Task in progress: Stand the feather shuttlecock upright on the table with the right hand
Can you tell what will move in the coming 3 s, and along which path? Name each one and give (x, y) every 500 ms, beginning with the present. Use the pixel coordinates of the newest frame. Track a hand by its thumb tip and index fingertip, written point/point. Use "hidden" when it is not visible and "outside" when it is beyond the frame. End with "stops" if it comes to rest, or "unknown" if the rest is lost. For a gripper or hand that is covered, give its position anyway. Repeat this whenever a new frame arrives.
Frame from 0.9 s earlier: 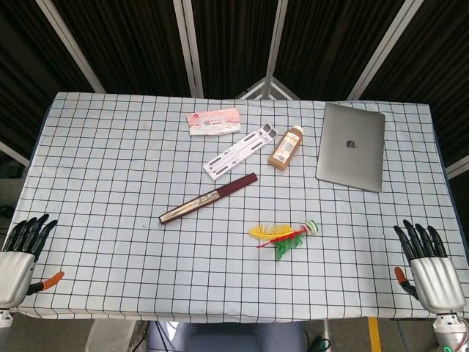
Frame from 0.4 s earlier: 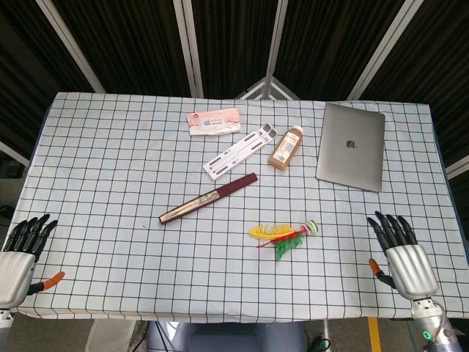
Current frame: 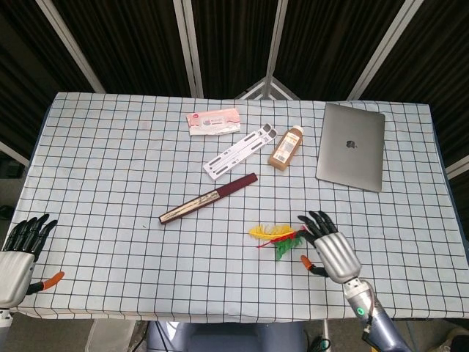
colorful feather shuttlecock: (287, 236) (287, 236) (287, 238) (281, 234) (293, 218) (307, 211) (309, 210)
right robot hand: (302, 257)/(295, 236) (263, 254)/(258, 241) (263, 249)/(263, 246) (268, 234)/(269, 230) (302, 216)/(303, 213) (316, 211)/(319, 180) (345, 229)/(349, 185)

